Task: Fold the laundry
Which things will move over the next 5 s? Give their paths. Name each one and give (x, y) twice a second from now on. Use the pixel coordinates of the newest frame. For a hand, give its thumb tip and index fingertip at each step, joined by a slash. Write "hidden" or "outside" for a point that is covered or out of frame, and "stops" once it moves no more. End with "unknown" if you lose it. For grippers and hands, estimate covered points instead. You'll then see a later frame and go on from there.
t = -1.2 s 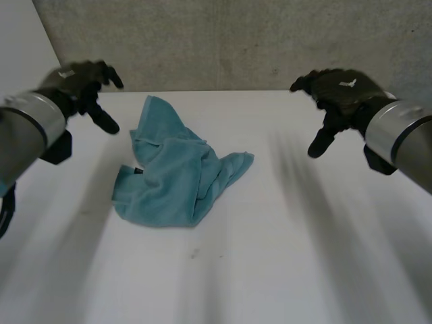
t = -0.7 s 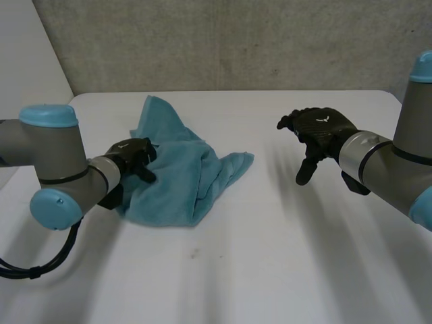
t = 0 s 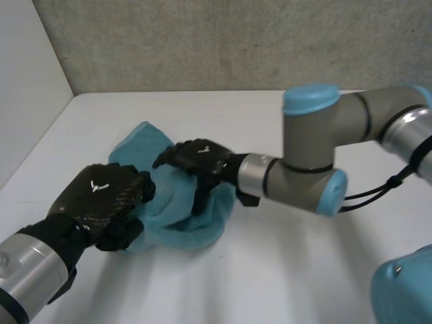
teal towel: (172, 191) (207, 179) (260, 221) (258, 224) (234, 167) (215, 135) (228, 196) (228, 196) (228, 194) (254, 182) (263, 182)
left robot hand: (140, 224)/(149, 196) (127, 176)/(131, 157) (152, 200)/(161, 187) (152, 217)/(161, 203) (152, 160)/(160, 142) (149, 152)/(160, 122) (157, 227)/(175, 188) (156, 227)/(173, 187) (156, 227)/(173, 187) (141, 215)/(157, 163) (119, 209)/(135, 164)
right robot hand: (196, 212)/(155, 165) (269, 133)/(258, 106) (289, 219)/(253, 158) (277, 191)/(243, 154) (274, 138)/(261, 120) (316, 148)/(297, 110) (321, 216)/(291, 166) (307, 207)/(282, 177) (302, 193)/(287, 176) (366, 168)/(360, 151) (385, 171)/(381, 153)

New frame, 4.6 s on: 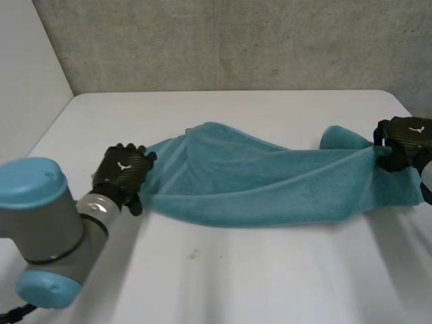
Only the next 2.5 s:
teal towel: (260, 180) (263, 182) (263, 183) (244, 149) (236, 176) (230, 95)
left robot hand: (137, 212)/(153, 157) (115, 209)/(130, 166) (120, 202)/(128, 183) (71, 124)/(77, 107) (74, 120)/(80, 105) (75, 90)/(79, 73)
right robot hand: (381, 163)/(378, 145) (385, 173)/(381, 155) (383, 173)/(379, 156) outside (398, 160)/(383, 143) (405, 95)/(395, 74)

